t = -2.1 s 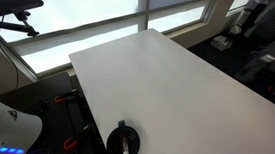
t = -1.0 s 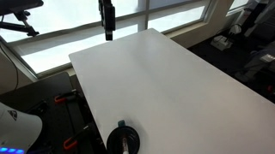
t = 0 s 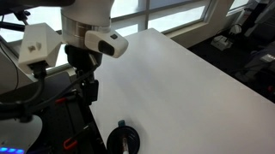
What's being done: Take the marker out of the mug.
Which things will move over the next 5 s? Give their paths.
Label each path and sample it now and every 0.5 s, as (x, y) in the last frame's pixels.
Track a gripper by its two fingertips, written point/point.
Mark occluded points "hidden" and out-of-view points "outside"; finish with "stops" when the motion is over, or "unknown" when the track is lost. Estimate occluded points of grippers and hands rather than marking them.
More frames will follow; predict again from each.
gripper: (88, 104)/(81, 83) (91, 106)/(81, 87) (100, 109)/(87, 92) (117, 129)/(100, 110) (124, 146)/(104, 126) (125, 147)/(104, 126) (132, 143)/(106, 129) (134, 144)/(104, 139) outside outside outside

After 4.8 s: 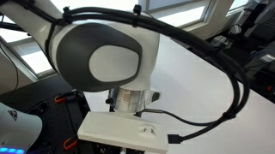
white marker with red cap: (124, 147) (124, 147) (124, 147) (124, 147) (123, 147) (122, 148) (126, 143) (132, 116) (130, 88) (129, 84) (127, 88)
dark teal mug: (123, 140) (123, 140) (123, 140) (123, 140) (123, 140) (122, 141) (125, 138) (136, 124) (138, 118) stops
gripper: outside outside/(109, 151) (143, 147)/(113, 141) (136, 146)/(113, 142) (130, 151)/(115, 147) (124, 152)/(118, 152) (128, 151)/(123, 149) (135, 121)/(129, 119) (133, 91)/(128, 89) (129, 86)/(125, 85) (125, 91)/(122, 90)

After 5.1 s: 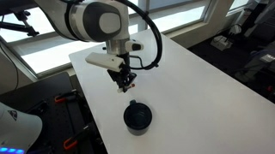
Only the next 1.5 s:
white marker with red cap: (126, 88) (126, 91) (126, 95) (125, 97)
gripper: (125, 91)/(122, 89) (125, 91)/(122, 89) (126, 91)/(122, 89) (135, 85)/(124, 83)

